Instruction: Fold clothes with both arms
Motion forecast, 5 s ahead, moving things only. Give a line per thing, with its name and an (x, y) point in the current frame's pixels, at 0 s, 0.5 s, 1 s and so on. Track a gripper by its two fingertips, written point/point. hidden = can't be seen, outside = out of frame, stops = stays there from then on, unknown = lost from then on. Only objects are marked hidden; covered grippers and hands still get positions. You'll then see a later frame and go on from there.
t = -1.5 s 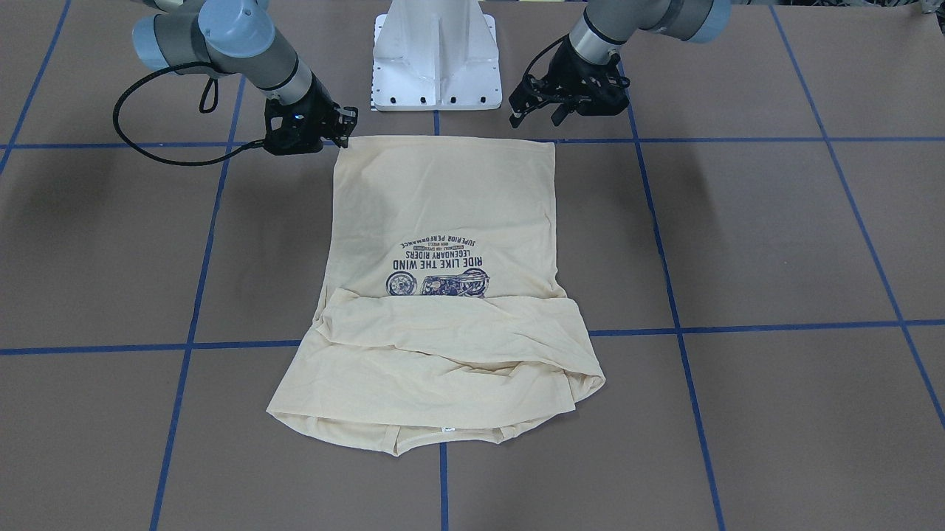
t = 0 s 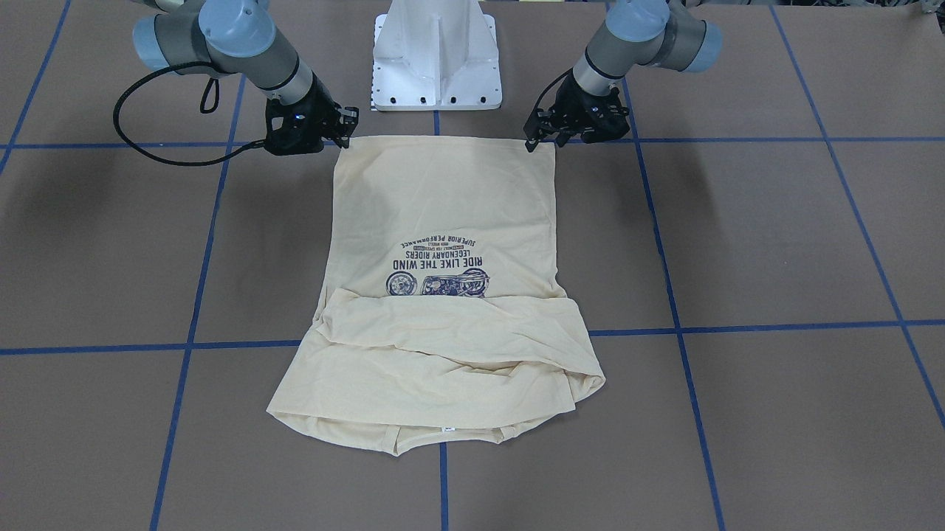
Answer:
cream T-shirt: (440, 301) (440, 301) (440, 301) (440, 301) (439, 293) (437, 283) (435, 273) (431, 260) (427, 246) (422, 232) (421, 250)
robot's left gripper: (556, 146)/(527, 150) (551, 146)/(523, 151) (557, 147)/(530, 153) (557, 147)/(533, 153) (542, 150)/(541, 150) (542, 141)/(541, 141) (540, 121)/(539, 121) (531, 91)/(530, 91) (531, 71)/(530, 71) (535, 86)/(534, 86) (544, 110)/(543, 109)
robot's right gripper: (347, 145)/(345, 145) (346, 146)/(345, 146) (345, 147)/(344, 147) (344, 148)/(343, 148) (342, 149)/(341, 149) (340, 145)/(339, 145) (325, 116)/(324, 116) (308, 73)/(307, 74) (301, 73)/(300, 73) (305, 95)/(304, 95) (287, 133)/(286, 133)

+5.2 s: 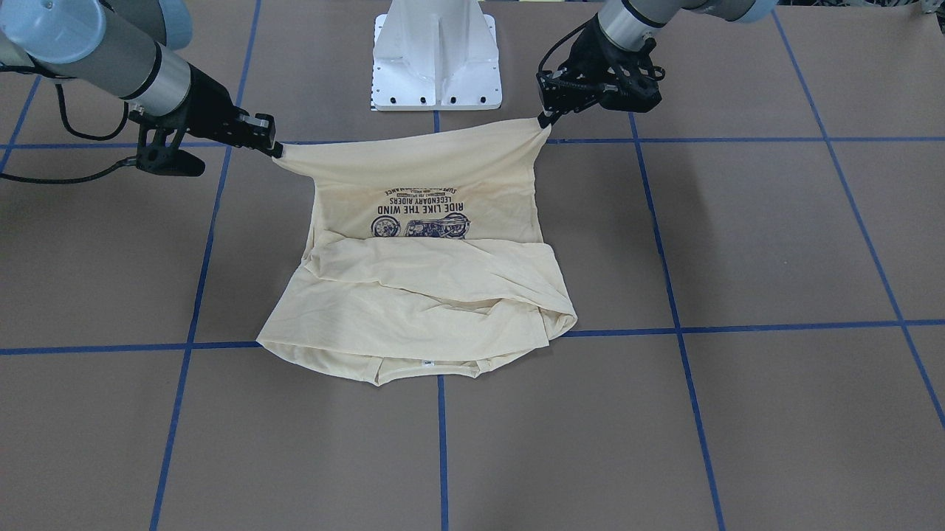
cream T-shirt: (421, 257) (421, 270) (422, 284) (421, 289) stops
robot's left gripper: (542, 126)/(541, 126) (556, 161)/(554, 161) (560, 179)/(559, 179) (556, 216)/(555, 216) (550, 247)/(549, 247) (543, 278)/(541, 278) (547, 319)/(546, 320) (553, 330)/(552, 330) (549, 319)/(548, 319) (553, 318)/(552, 318) (552, 326)/(551, 326)
robot's right gripper: (280, 153)/(279, 153) (273, 197)/(272, 197) (262, 226)/(261, 225) (271, 250)/(270, 250) (276, 270)/(275, 270) (277, 296)/(276, 296) (277, 326)/(276, 325) (275, 336)/(274, 335) (273, 341)/(272, 340) (267, 344)/(266, 344) (281, 336)/(280, 336)

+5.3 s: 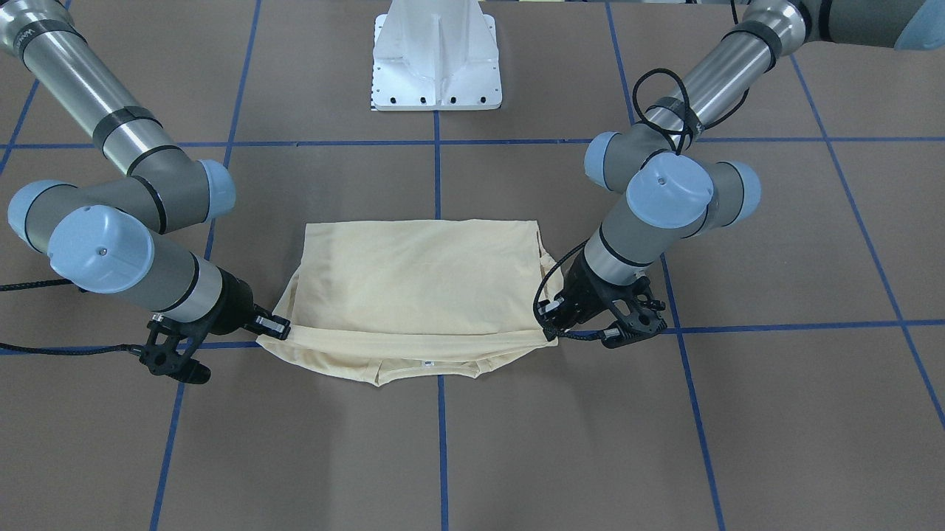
robot's left gripper: (549, 336)/(548, 336) (551, 341)/(550, 341) (548, 340)/(540, 342) (581, 329)/(535, 338) (591, 301)/(545, 309) (593, 287)/(546, 294) (589, 275)/(540, 282) stops
robot's right gripper: (286, 333)/(285, 333) (284, 334)/(282, 334) (290, 338)/(279, 333) (294, 343)/(252, 329) (287, 290)/(245, 281) (325, 251)/(285, 242) (331, 243)/(292, 234) (334, 237)/(295, 228) (333, 234)/(301, 227) (326, 229)/(316, 226) (321, 223)/(319, 222)

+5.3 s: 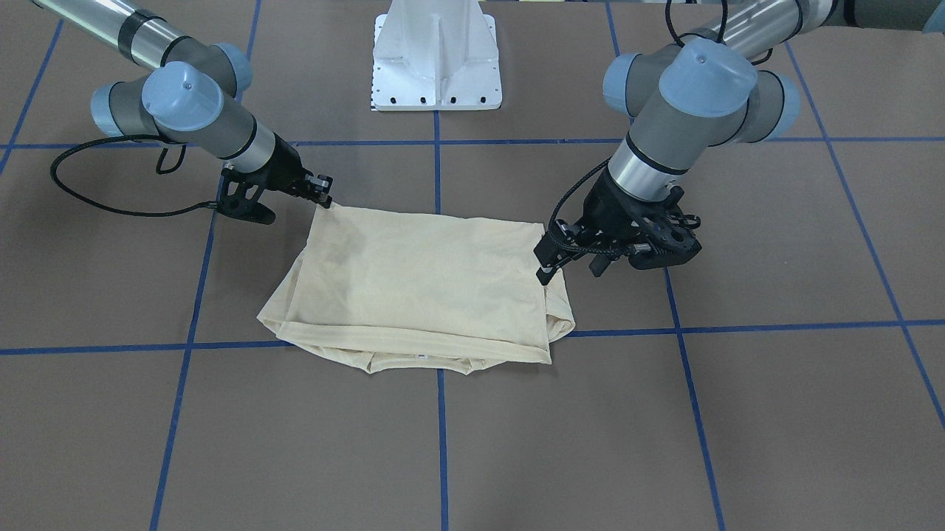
cream T-shirt: (422, 288) (426, 258) (432, 226) (435, 210) (438, 210) stops
robot's left gripper: (591, 275)/(543, 282) (595, 275)/(547, 283) (602, 277)/(554, 284) (601, 276)/(553, 283) (599, 258)/(555, 262) (578, 230)/(538, 232) (576, 231)/(539, 230) (570, 234)/(537, 235) stops
robot's right gripper: (330, 202)/(329, 202) (367, 152)/(366, 152) (415, 99)/(413, 99) (427, 91)/(409, 87) (418, 139)/(380, 129) (390, 180)/(352, 172) (386, 190)/(347, 185) stops

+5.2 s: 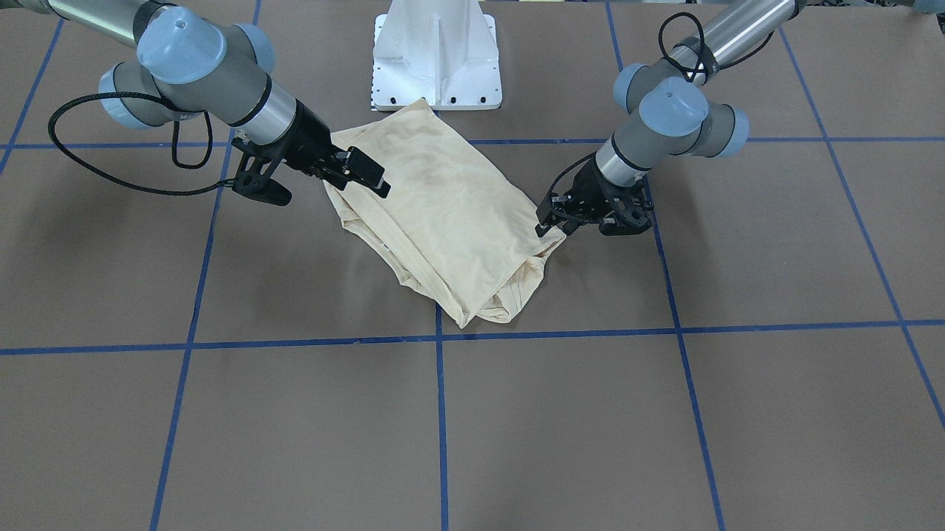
cream T-shirt: (444, 211) (444, 211) (444, 213) (444, 223) (448, 248) (452, 264) (457, 280) (467, 296) (477, 307) stops
robot's left gripper: (563, 233)/(537, 234) (552, 234)/(542, 235) (547, 237)/(547, 237) (546, 271)/(545, 272) (519, 316)/(518, 316) (492, 347)/(491, 348) (513, 375)/(513, 376) (552, 393)/(551, 393) (575, 394)/(558, 401) (620, 370)/(575, 382) (661, 336)/(613, 343)
robot's right gripper: (387, 193)/(347, 187) (385, 194)/(346, 188) (381, 196)/(342, 190) (373, 201)/(334, 196) (366, 206)/(327, 200) (356, 213)/(318, 207) (354, 214)/(315, 208) (353, 214)/(314, 208) (356, 211)/(315, 209) (373, 212)/(326, 218) (417, 200)/(366, 210)

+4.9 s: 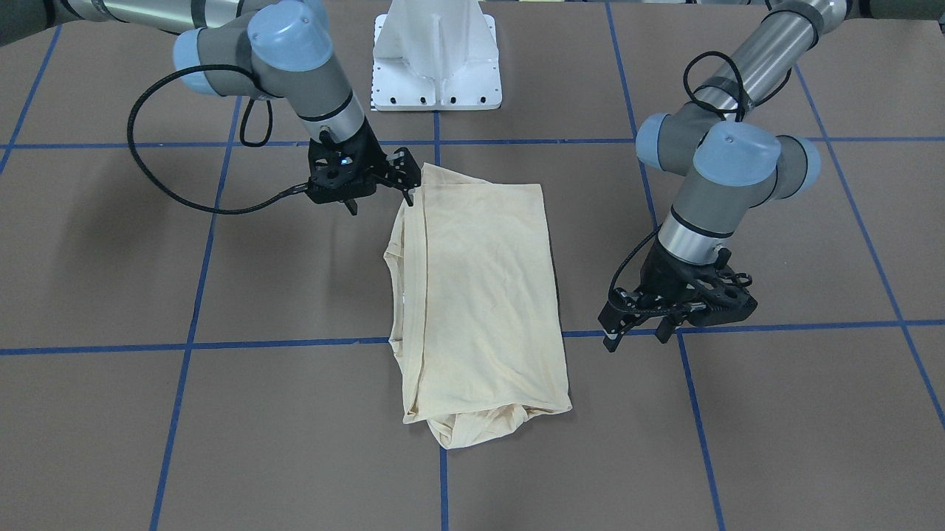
robot's left gripper: (657, 341)/(609, 349) (668, 325)/(620, 331) (670, 320)/(622, 326) (668, 318)/(621, 325) (663, 316)/(616, 322) (658, 315)/(611, 321) stops
robot's right gripper: (410, 203)/(359, 212) (428, 191)/(380, 204) (434, 192)/(389, 206) (428, 196)/(384, 209) (423, 198)/(378, 210) (407, 208)/(362, 219) (378, 215)/(330, 225) (394, 210)/(345, 224) (427, 237)/(378, 251) (426, 246)/(377, 260) (421, 250)/(373, 263)

